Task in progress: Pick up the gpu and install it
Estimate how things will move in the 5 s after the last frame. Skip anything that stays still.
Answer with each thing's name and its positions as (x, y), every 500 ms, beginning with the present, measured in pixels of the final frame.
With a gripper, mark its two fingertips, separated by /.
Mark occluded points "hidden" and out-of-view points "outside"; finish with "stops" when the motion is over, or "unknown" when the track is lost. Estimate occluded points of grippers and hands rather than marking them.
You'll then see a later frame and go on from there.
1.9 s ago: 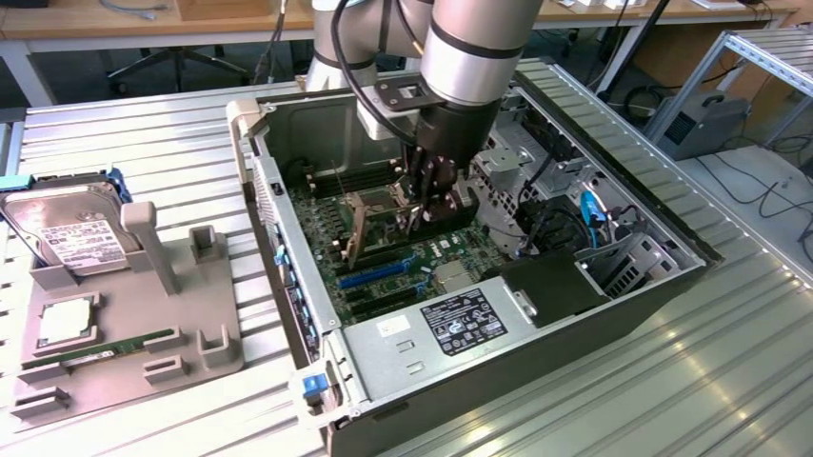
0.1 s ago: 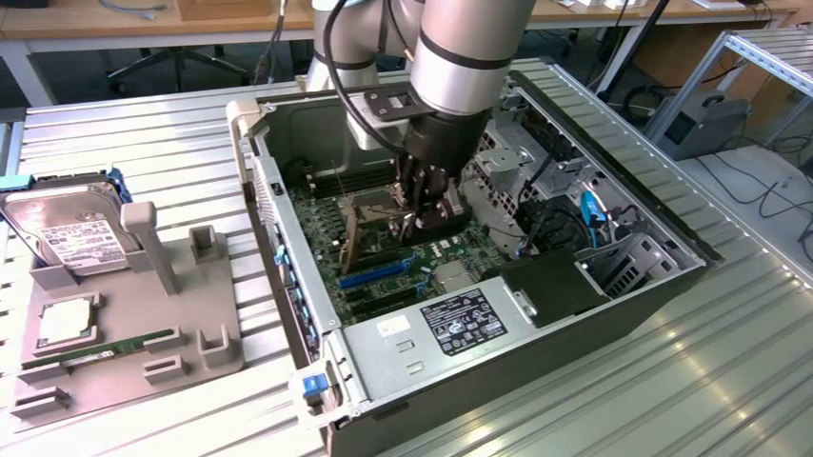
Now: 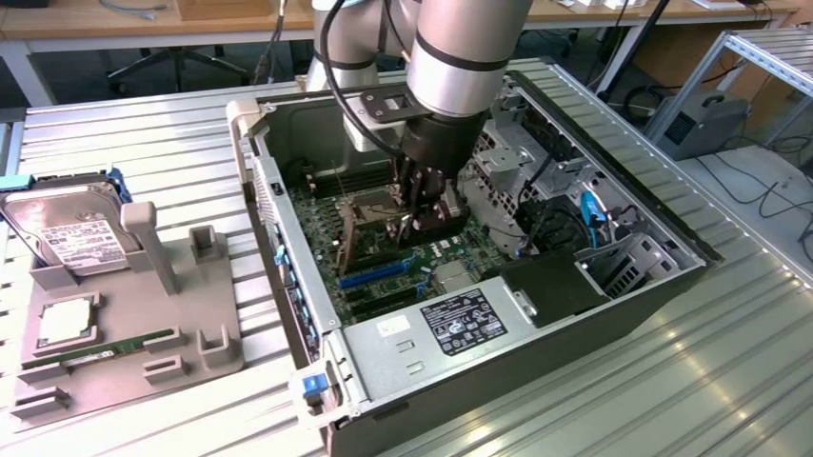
gripper: (407, 221)/(413, 232) (406, 223)/(412, 235) (405, 227)/(411, 238) (405, 229)/(412, 240) (406, 230)/(412, 241) (406, 231)/(412, 243) (405, 232)/(411, 244) (405, 233)/(411, 244) (402, 234)/(408, 246) stops

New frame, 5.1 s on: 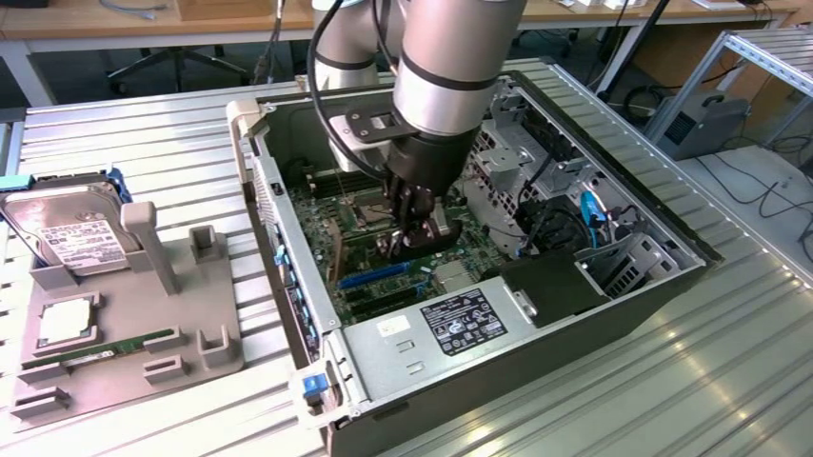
graphics card: (399, 246) (396, 245) (395, 245) (394, 245) (389, 245) (386, 247) (383, 248) (382, 249) stops
gripper: (398, 237)/(404, 248) (396, 235)/(402, 246) (396, 236)/(402, 248) (392, 236)/(398, 247) (388, 237)/(394, 249) (382, 241)/(388, 252) (380, 241)/(385, 252) (376, 242)/(381, 253) stops

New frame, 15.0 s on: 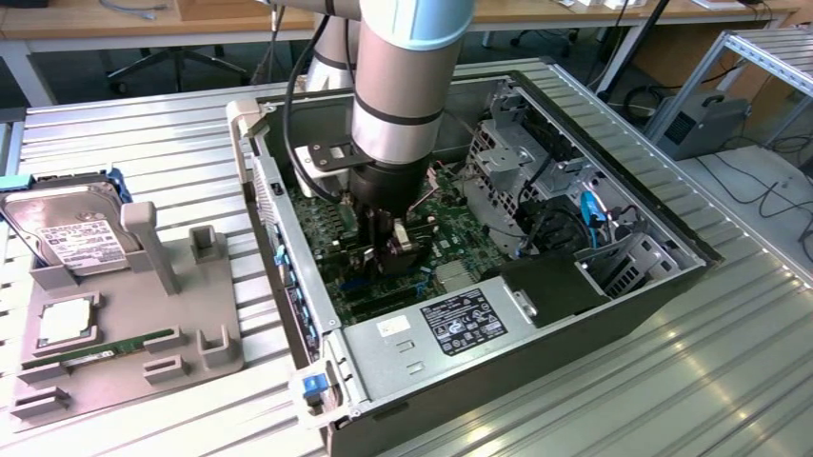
gripper: (366, 243)/(381, 274) (366, 240)/(381, 272) (366, 226)/(381, 258) (365, 220)/(379, 250) (369, 226)/(378, 244) (379, 232)/(381, 236) (388, 232)/(388, 232) stops

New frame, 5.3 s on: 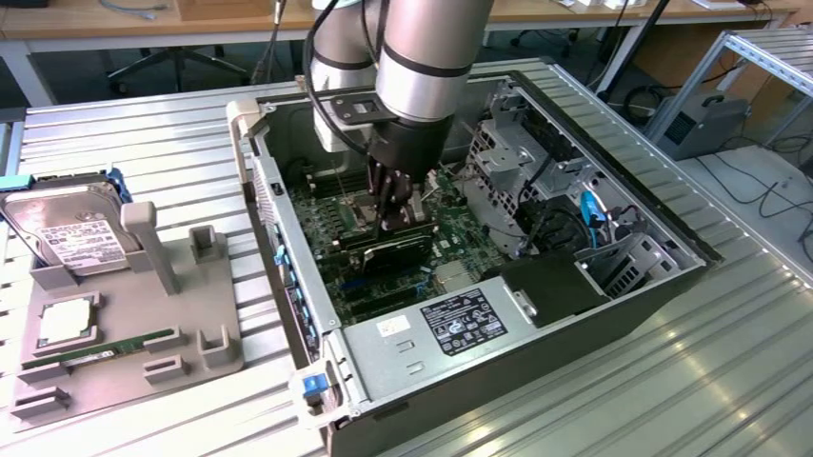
gripper: (382, 234)/(382, 235) (378, 238)/(378, 238) (374, 241)/(374, 241) (370, 243)/(370, 244) (369, 245)/(369, 246) (368, 247)/(368, 247) (365, 249)/(366, 249) (364, 250)/(364, 251) (365, 250)/(365, 250) (366, 244)/(367, 244) (370, 240)/(370, 241)

